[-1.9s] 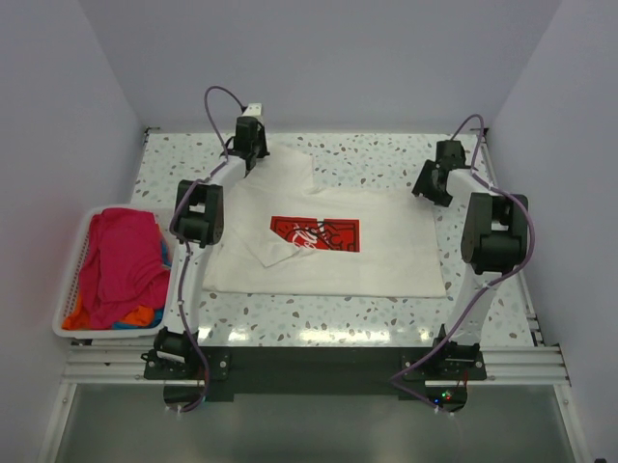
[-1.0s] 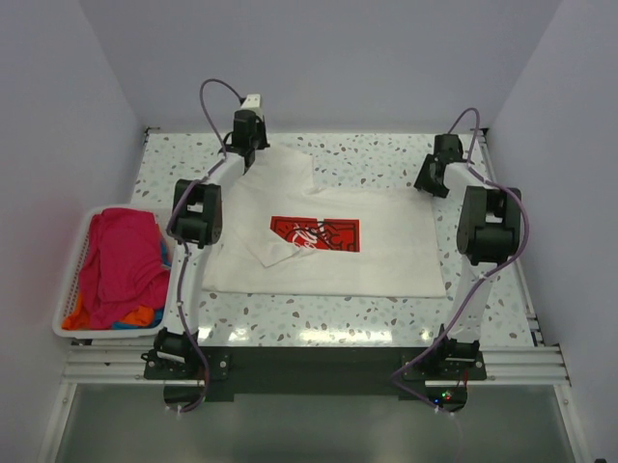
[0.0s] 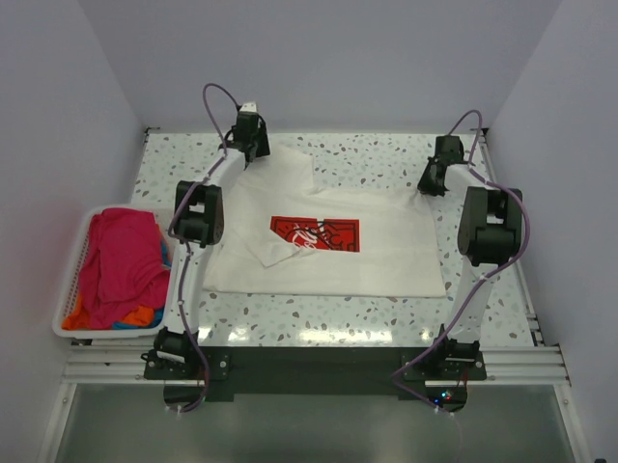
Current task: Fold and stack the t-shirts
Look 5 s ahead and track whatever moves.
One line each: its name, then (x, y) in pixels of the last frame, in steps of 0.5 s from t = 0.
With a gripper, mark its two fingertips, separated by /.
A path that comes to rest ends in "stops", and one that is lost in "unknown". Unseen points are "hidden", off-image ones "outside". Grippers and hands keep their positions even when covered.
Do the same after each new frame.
robot's left gripper: (249, 150)/(264, 148) (261, 150)/(264, 149) (264, 145)/(264, 145) (261, 114)/(261, 114) (254, 125)/(254, 125) (242, 130)/(242, 130) (229, 151)/(229, 151) (221, 183)/(221, 183) (216, 207)/(216, 207) (218, 240)/(218, 240) (212, 248)/(222, 238)
robot's right gripper: (423, 191)/(423, 192) (423, 192)/(423, 192) (422, 191)/(422, 191) (426, 184)/(426, 184) (429, 182)/(429, 183) (429, 191)/(429, 191) (435, 204)/(435, 204) (436, 218)/(436, 218) (436, 227)/(436, 228) (435, 240)/(436, 243) (431, 226)/(436, 231)

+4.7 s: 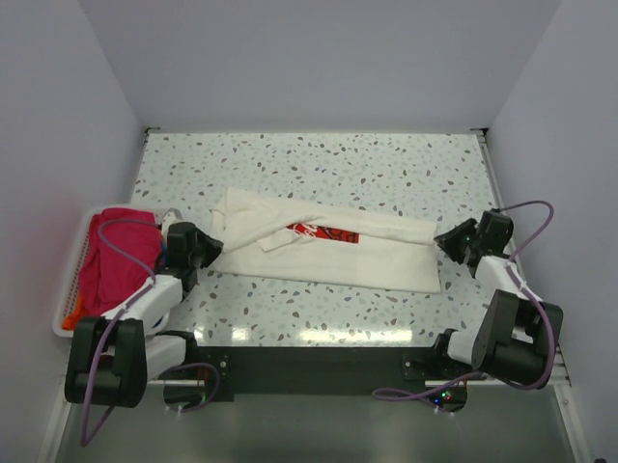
robot's left gripper: (218, 246)/(220, 243) (225, 221)/(240, 212) (252, 200)/(267, 197) (255, 202)/(266, 201) (261, 204)/(262, 204) (262, 201)/(262, 201) (257, 232)/(257, 232) (256, 255)/(256, 255) (255, 254)/(257, 254) (255, 253)/(259, 253) (251, 245)/(264, 243)
robot's right gripper: (436, 238)/(439, 242) (404, 205)/(410, 208) (379, 208)/(386, 210) (381, 208)/(387, 210) (381, 209)/(387, 211) (381, 209)/(387, 211) (381, 209)/(388, 210) (386, 212)/(393, 214) (392, 227)/(399, 228) (396, 243)/(403, 245) (397, 249)/(406, 251)

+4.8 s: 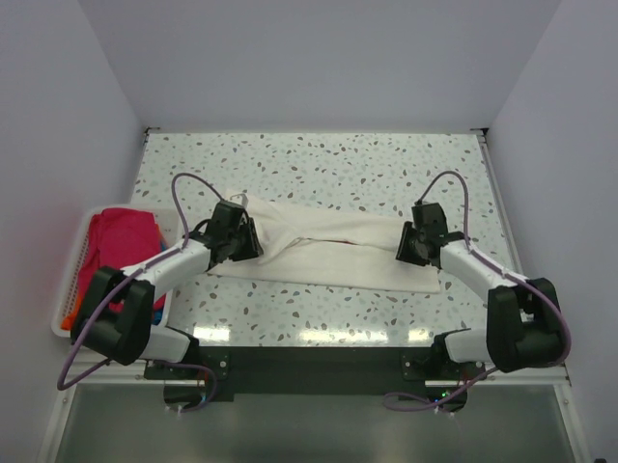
white t-shirt with red print: (319, 244) (319, 244) (319, 244) (319, 244) (319, 244) (319, 244) (319, 244) (319, 243) (319, 242) (317, 240) (305, 237)
robot's left gripper: (253, 253)/(262, 251) (243, 221)/(255, 216) (240, 259)/(246, 256) (215, 222)/(230, 213) (206, 215)/(223, 206) (207, 215)/(223, 206) (212, 228)/(228, 221) (225, 239)/(237, 232) (239, 232)/(248, 226) (250, 197)/(259, 192) (264, 164)/(283, 161)
robot's right gripper: (397, 256)/(405, 258) (393, 236)/(400, 239) (383, 250)/(390, 252) (281, 259)/(293, 262) (258, 259)/(269, 263) (267, 260)/(267, 260) (276, 263)/(277, 263) (299, 253)/(313, 254) (376, 228)/(390, 231) (374, 259)/(389, 261) (311, 283)/(328, 282)

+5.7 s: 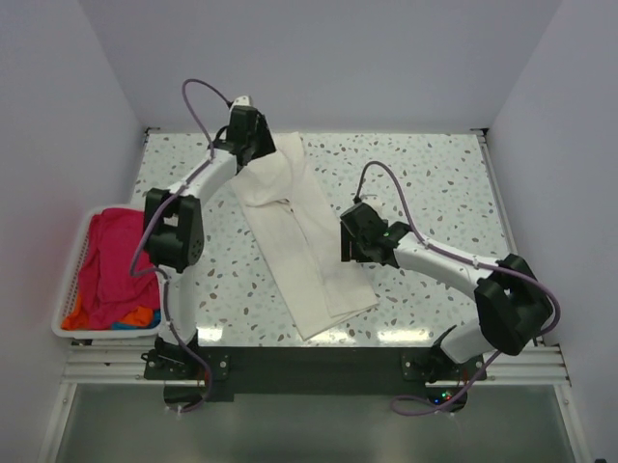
white t-shirt with red print: (302, 236) (302, 236) (291, 236) (292, 236) (292, 236) (292, 236) (292, 236) (292, 236) (294, 239) (294, 237) (294, 216)
robot's left gripper: (256, 151)/(272, 146) (247, 186)/(259, 182) (253, 166)/(275, 164) (235, 153)/(256, 146) (230, 262)/(241, 260) (243, 309)/(255, 306) (247, 322)/(261, 320) (252, 325)/(252, 325) (253, 327)/(253, 327) (261, 306)/(261, 306) (266, 249)/(266, 249)
robot's right gripper: (347, 254)/(370, 253) (357, 273)/(371, 272) (325, 298)/(340, 296) (328, 293)/(343, 291) (325, 313)/(336, 309) (322, 320)/(333, 315) (330, 324)/(338, 320) (337, 323)/(338, 323) (344, 329)/(344, 329) (340, 314)/(340, 314) (326, 250)/(326, 250)

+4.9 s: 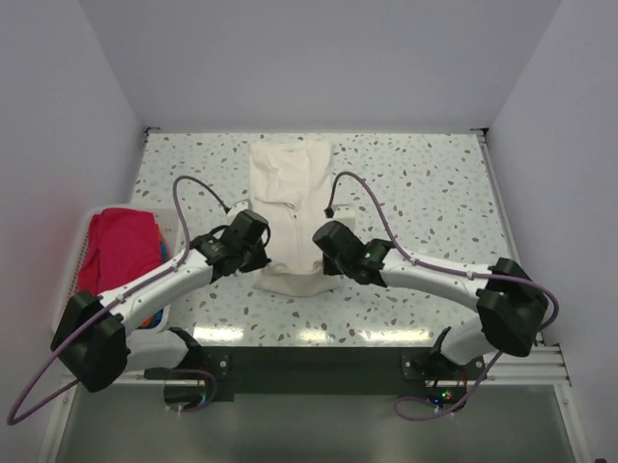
white t-shirt with red print: (294, 218) (294, 206) (294, 203) (294, 203) (294, 203) (294, 203) (294, 203) (294, 203) (294, 202) (294, 201) (290, 209)
robot's left gripper: (264, 260)/(264, 260) (259, 221)/(259, 221) (253, 211)/(253, 211) (245, 194)/(254, 189) (279, 209)/(279, 209) (267, 198)/(268, 198) (261, 193)/(269, 190) (285, 184)/(286, 184) (287, 204)/(287, 204) (280, 205)/(280, 205) (268, 221)/(268, 221)
robot's right gripper: (328, 261)/(328, 261) (331, 218)/(331, 218) (328, 199)/(328, 200) (332, 196)/(344, 197) (307, 204)/(311, 204) (316, 195)/(319, 195) (324, 194)/(326, 195) (294, 185)/(297, 185) (293, 204)/(294, 204) (317, 203)/(318, 204) (329, 217)/(329, 218)

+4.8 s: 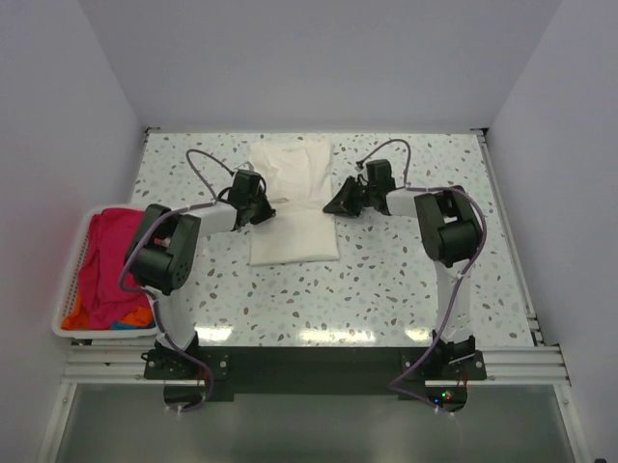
white t-shirt with red print: (293, 203) (284, 223) (280, 225) (280, 225) (280, 225) (286, 238) (286, 246) (286, 248) (291, 252) (302, 264) (307, 261)
robot's left gripper: (272, 214)/(272, 214) (258, 235)/(262, 233) (224, 256)/(242, 244) (225, 289)/(240, 278) (242, 289)/(248, 286) (273, 303)/(275, 302) (256, 318)/(268, 314) (249, 324)/(262, 318) (261, 321)/(263, 320) (271, 337)/(271, 337) (271, 303)/(271, 303)
robot's right gripper: (325, 210)/(326, 210) (339, 229)/(340, 230) (339, 251)/(352, 254) (323, 278)/(335, 280) (329, 280)/(329, 280) (353, 291)/(353, 291) (352, 301)/(365, 303) (339, 301)/(350, 302) (339, 298)/(339, 298) (358, 319)/(358, 319) (361, 290)/(361, 290)

